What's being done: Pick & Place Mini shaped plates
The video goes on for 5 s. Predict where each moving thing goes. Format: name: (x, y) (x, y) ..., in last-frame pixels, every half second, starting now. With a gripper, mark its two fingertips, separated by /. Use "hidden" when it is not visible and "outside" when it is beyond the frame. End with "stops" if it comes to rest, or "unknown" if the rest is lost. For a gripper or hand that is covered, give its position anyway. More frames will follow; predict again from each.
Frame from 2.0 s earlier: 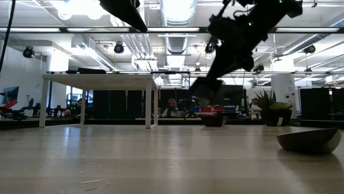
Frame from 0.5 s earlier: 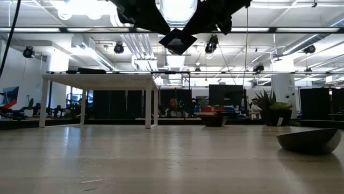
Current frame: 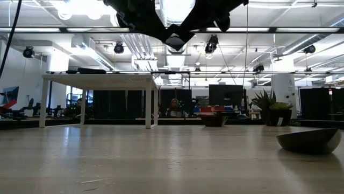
small square black dish: (177, 37) (176, 36) (175, 36) (172, 38) (157, 37) (127, 48) (120, 61) (120, 65) (119, 69) (118, 71) (117, 74)
robot's left gripper: (166, 38)/(167, 37) (165, 39)/(165, 39) (164, 40)/(164, 40) (163, 41)/(163, 41) (149, 39)/(149, 39) (121, 47)/(121, 47) (112, 60)/(112, 60) (112, 63)/(112, 63) (112, 63)/(113, 63) (113, 62)/(114, 62) (122, 47)/(122, 47)
robot's right gripper: (181, 30)/(181, 30) (181, 29)/(181, 29) (180, 29)/(180, 29) (180, 22)/(184, 25) outside outside outside outside outside outside outside

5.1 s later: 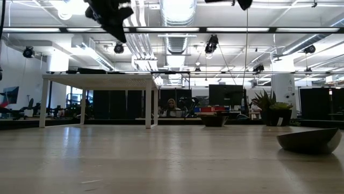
teardrop-shaped dark dish: (310, 141) (310, 141) (310, 141) (310, 141) (310, 141) (310, 141) (283, 115) (254, 87) (219, 50) (184, 12) (185, 13)
robot's left gripper: (124, 43)/(124, 43) (126, 19)/(126, 19) (122, 7)/(122, 7) (122, 6)/(122, 6) (122, 6)/(122, 6) (122, 6)/(122, 6) (122, 6)/(122, 6) (122, 5)/(122, 5) (125, 2)/(125, 2) outside outside
robot's right gripper: outside/(205, 0) (245, 35)/(245, 35) (288, 79)/(288, 79) (290, 109)/(289, 110) (280, 117)/(270, 119) (287, 142)/(277, 142) (285, 146)/(285, 146) (232, 79)/(232, 79) (194, 30)/(194, 30) (197, 17)/(198, 17) (198, 17)/(198, 17)

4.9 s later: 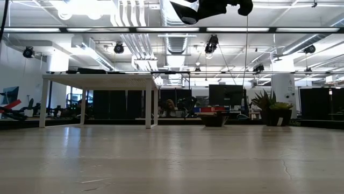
teardrop-shaped dark dish: (185, 13) (184, 13) (182, 15) (182, 15) (182, 16) (181, 18) (175, 24) (154, 32) (133, 41) (135, 57) (137, 65)
robot's left gripper: outside outside (161, 8)/(163, 6) (172, 16)/(174, 14) (174, 14)/(174, 14) (174, 15)/(174, 15) (170, 21)/(170, 21) (150, 25)/(150, 25) (135, 36)/(135, 36) (136, 52)/(136, 52) (137, 60)/(137, 60)
robot's right gripper: (199, 17)/(199, 17) (198, 17)/(198, 17) (197, 18)/(197, 18) (196, 18)/(196, 18) (196, 18)/(196, 18) (193, 19)/(196, 19) (188, 3)/(198, 5) outside outside outside outside

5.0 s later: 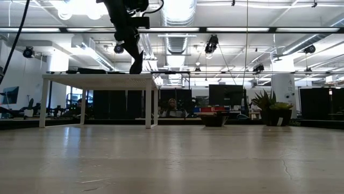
teardrop-shaped dark dish: (137, 65) (136, 65) (137, 68) (138, 71) (139, 74) stops
robot's left gripper: (137, 60)/(137, 60) (137, 61)/(137, 61) (136, 61)/(136, 61) (135, 57)/(135, 57) (130, 68)/(130, 68) (132, 71)/(132, 71) (133, 61)/(132, 62) (128, 34)/(127, 34) (120, 17)/(119, 16) (120, 15)/(118, 14) (119, 19)/(117, 18)
robot's right gripper: outside outside outside outside outside outside outside (203, 2)/(207, 4) (211, 44)/(215, 45) (226, 85)/(231, 86) (224, 109)/(231, 111)

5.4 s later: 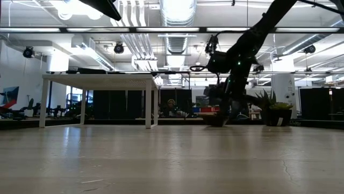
square black bowl: (214, 121) (211, 117) (200, 73) (186, 57) (172, 46) (168, 44) (168, 44) (168, 44) (167, 42) (167, 40) (161, 38)
robot's left gripper: (119, 19)/(117, 18) (119, 19)/(117, 18) (126, 19)/(125, 18) (158, 14)/(158, 14) (162, 29)/(163, 30) (156, 28)/(158, 29) (155, 31)/(157, 32) (155, 31)/(157, 31) (156, 34)/(157, 35) (156, 37)/(156, 37) (155, 38)/(155, 38)
robot's right gripper: (222, 120)/(228, 121) (223, 118)/(223, 118) (211, 76)/(212, 76) (203, 53)/(203, 53) (186, 49)/(186, 49) (182, 47)/(182, 47) (182, 47)/(182, 47) (182, 46)/(183, 46) (182, 45)/(182, 45) (180, 43)/(180, 43) (179, 42)/(181, 42)

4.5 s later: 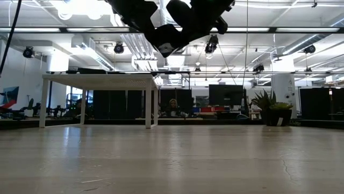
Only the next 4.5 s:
square black bowl: (167, 40) (161, 38) (146, 32) (107, 30) (91, 44) (93, 56) (94, 64) (93, 69) (92, 72) (92, 72)
robot's left gripper: (156, 37)/(156, 37) (155, 38)/(155, 38) (140, 29)/(140, 29) (99, 26)/(99, 26) (81, 37)/(81, 37) (86, 50)/(86, 50) (86, 55)/(87, 55) (84, 51)/(87, 52) (98, 43)/(98, 43) (109, 18)/(109, 18)
robot's right gripper: (180, 43)/(180, 43) (179, 42)/(181, 42) (169, 13)/(177, 16) outside/(174, 2) outside outside outside outside outside/(211, 2) (301, 6)/(301, 7)

